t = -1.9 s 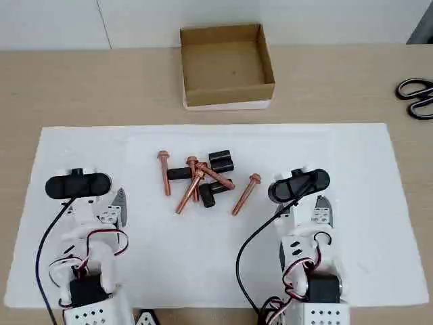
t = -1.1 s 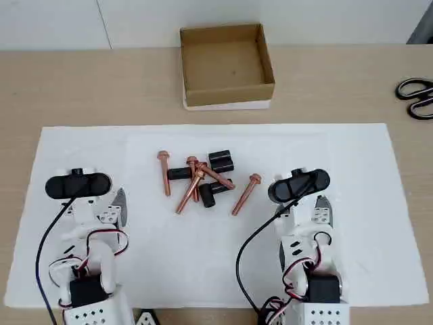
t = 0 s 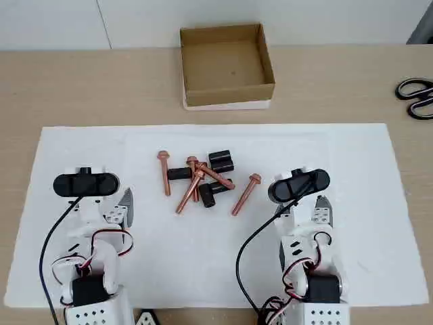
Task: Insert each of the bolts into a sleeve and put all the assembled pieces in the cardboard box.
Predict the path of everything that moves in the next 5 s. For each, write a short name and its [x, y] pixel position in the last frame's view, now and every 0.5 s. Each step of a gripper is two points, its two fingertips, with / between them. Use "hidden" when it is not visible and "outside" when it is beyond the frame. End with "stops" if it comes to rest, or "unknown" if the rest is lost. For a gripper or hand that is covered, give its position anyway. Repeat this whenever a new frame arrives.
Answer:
left gripper: [99, 185]/[129, 188] [99, 185]/[129, 188] [73, 171]/[101, 171] [72, 161]/[103, 160] [72, 152]/[104, 149] [73, 147]/[107, 144] [89, 165]/[121, 163] [118, 165]/[149, 163] [130, 161]/[160, 161] [138, 157]/[167, 158] [144, 158]/[171, 162]
right gripper: [292, 196]/[321, 195] [302, 192]/[332, 190] [405, 177]/[432, 230] [399, 161]/[429, 196] [393, 145]/[424, 163] [365, 136]/[398, 135] [325, 160]/[354, 157] [296, 162]/[326, 155] [286, 162]/[317, 155] [282, 164]/[312, 156] [279, 167]/[310, 159]

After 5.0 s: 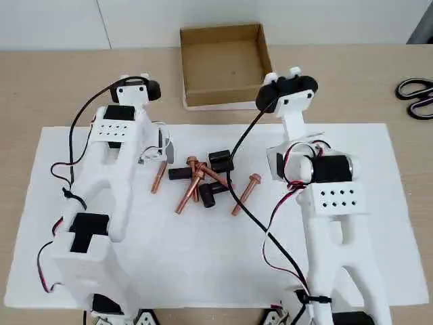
copper bolt: [162, 172] [162, 172] [162, 172] [158, 172] [145, 172] [126, 172] [107, 173] [108, 175] [108, 177] stops
left gripper: [144, 158]/[171, 162] [144, 160]/[170, 166] [152, 162]/[170, 167] [154, 162]/[165, 165] [143, 162]/[151, 164] [124, 162]/[132, 164] [105, 161]/[113, 163] [106, 163]/[114, 165] [106, 165]/[115, 167] stops
right gripper: [279, 167]/[310, 159] [279, 168]/[310, 160] [279, 168]/[310, 160] [279, 168]/[310, 160] [269, 171]/[299, 162] [252, 177]/[281, 165] [235, 183]/[263, 169] [224, 190]/[250, 175] [212, 196]/[236, 181] [205, 198]/[228, 182] [206, 192]/[228, 176]

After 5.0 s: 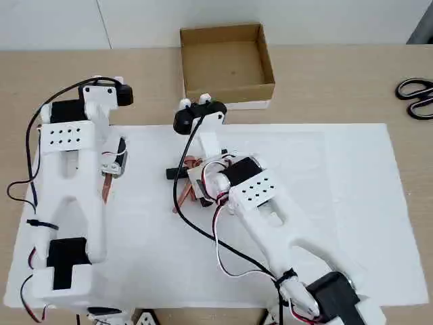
black sleeve: hidden hidden hidden hidden hidden hidden hidden hidden hidden [241, 167] [272, 172]
right gripper: [206, 192]/[228, 176] [216, 194]/[230, 176] [217, 195]/[227, 176] [211, 196]/[222, 177] [211, 196]/[221, 178] [212, 195]/[221, 178] [212, 194]/[220, 178] [212, 190]/[219, 178] [215, 182]/[220, 171] [239, 173]/[244, 161] [270, 178]/[274, 166]

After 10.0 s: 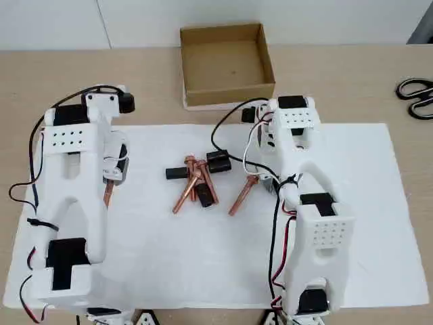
copper bolt: [110, 185] [110, 185] [110, 185] [108, 178] [102, 156] [113, 137] [130, 125] [140, 115] [153, 127] [174, 142] [202, 152]
black sleeve: [273, 180] [277, 179] [282, 168] [293, 138] [295, 157] [290, 169] [282, 170] [270, 169] [240, 181] [219, 191] [218, 193]
left gripper: [108, 174]/[116, 176] [108, 174]/[116, 176] [108, 174]/[116, 176] [106, 166]/[114, 168] [99, 144]/[108, 146] [110, 121]/[120, 123] [127, 112]/[140, 113] [137, 104]/[152, 104] [149, 120]/[165, 119] [169, 136]/[185, 136] [196, 146]/[212, 148]
right gripper: [271, 190]/[276, 174] [274, 188]/[280, 174] [278, 172]/[288, 163] [286, 140]/[300, 135] [286, 159]/[304, 154] [281, 171]/[298, 166] [272, 170]/[290, 165] [259, 166]/[278, 161] [229, 179]/[247, 172] [209, 191]/[226, 183] [209, 194]/[224, 185]

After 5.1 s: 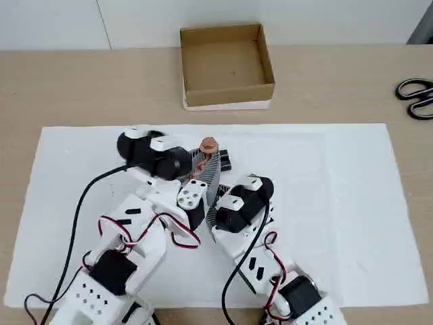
copper bolt: [208, 154] [208, 157] [209, 160] [209, 164] [209, 169] [210, 173] [210, 180] [211, 187] [218, 192] [247, 179] [285, 103]
black sleeve: [218, 194] [218, 194] [217, 194] [217, 194] hidden hidden hidden hidden [218, 193] [248, 180] [286, 106]
left gripper: [202, 148]/[218, 150] [202, 152]/[218, 154] [203, 155]/[219, 157] [204, 159]/[219, 161] [203, 164]/[219, 166] [204, 168]/[220, 171] [204, 174]/[220, 179] [201, 176]/[225, 187] [174, 170]/[210, 184] [99, 160]/[139, 158] [63, 185]/[96, 181]
right gripper: [209, 195]/[224, 186] [209, 195]/[224, 186] [209, 195]/[223, 186] [208, 196]/[223, 186] [208, 196]/[223, 186] [208, 196]/[223, 186] [208, 196]/[223, 186] [207, 196]/[222, 186] [212, 194]/[227, 185] [237, 179]/[256, 173] [276, 106]/[294, 101]

